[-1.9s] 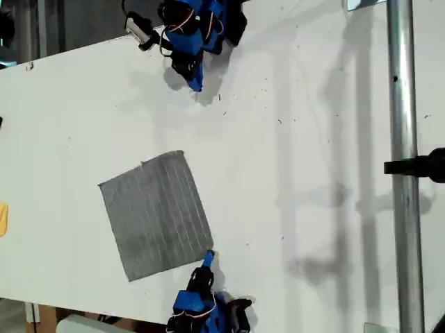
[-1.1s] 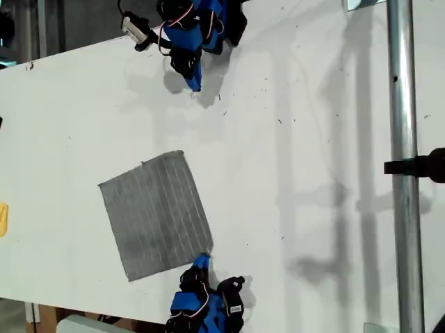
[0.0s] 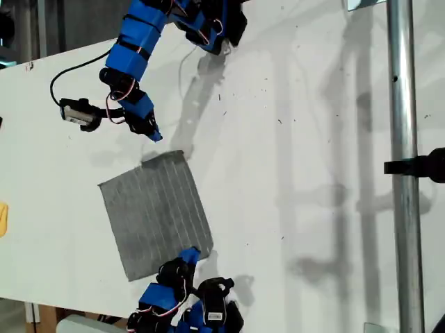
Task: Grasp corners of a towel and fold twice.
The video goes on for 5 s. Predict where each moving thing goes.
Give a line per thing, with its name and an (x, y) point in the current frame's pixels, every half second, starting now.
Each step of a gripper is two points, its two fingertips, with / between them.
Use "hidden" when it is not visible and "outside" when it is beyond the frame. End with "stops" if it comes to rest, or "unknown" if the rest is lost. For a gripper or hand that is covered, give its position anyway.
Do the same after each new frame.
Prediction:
gray striped towel: (156, 216) (156, 216) (156, 214) (156, 213) (156, 213) (156, 212) (157, 213) (164, 209) (190, 198) (187, 200) (180, 202)
robot's left gripper: (194, 245)/(194, 245) (196, 240)/(196, 240) (198, 240)/(198, 240) (199, 240)/(199, 240) (197, 240)/(198, 254) (200, 237)/(201, 254) (207, 237)/(209, 249) (206, 229)/(206, 229) (225, 236)/(225, 237) (190, 243)/(190, 243) (165, 250)/(165, 251)
robot's right gripper: (156, 133)/(156, 133) (154, 143)/(158, 157) (170, 146)/(175, 159) (173, 149)/(174, 150) (174, 150)/(174, 150) (176, 151)/(176, 152) (177, 152)/(177, 152) (177, 154)/(177, 154) (185, 137)/(186, 137) (162, 152)/(162, 153) (132, 153)/(132, 154)

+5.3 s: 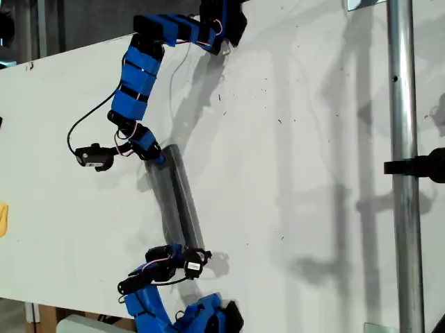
gray striped towel: (175, 203) (176, 202) (177, 197) (178, 193) (178, 193) (178, 193) (178, 191) (182, 159) (189, 127) (192, 142) (192, 142)
robot's left gripper: (181, 247)/(181, 248) (196, 248)/(197, 254) (196, 261)/(199, 275) (207, 261)/(208, 264) (223, 255)/(223, 255) stops
robot's right gripper: (155, 151)/(155, 152) (171, 148)/(171, 148) (169, 136)/(174, 154) (165, 97)/(167, 122) (187, 75)/(181, 102) (164, 100)/(160, 124) (171, 144)/(170, 163) (177, 115)/(177, 116) (171, 103)/(171, 104) (155, 146)/(151, 162) (196, 97)/(196, 98)

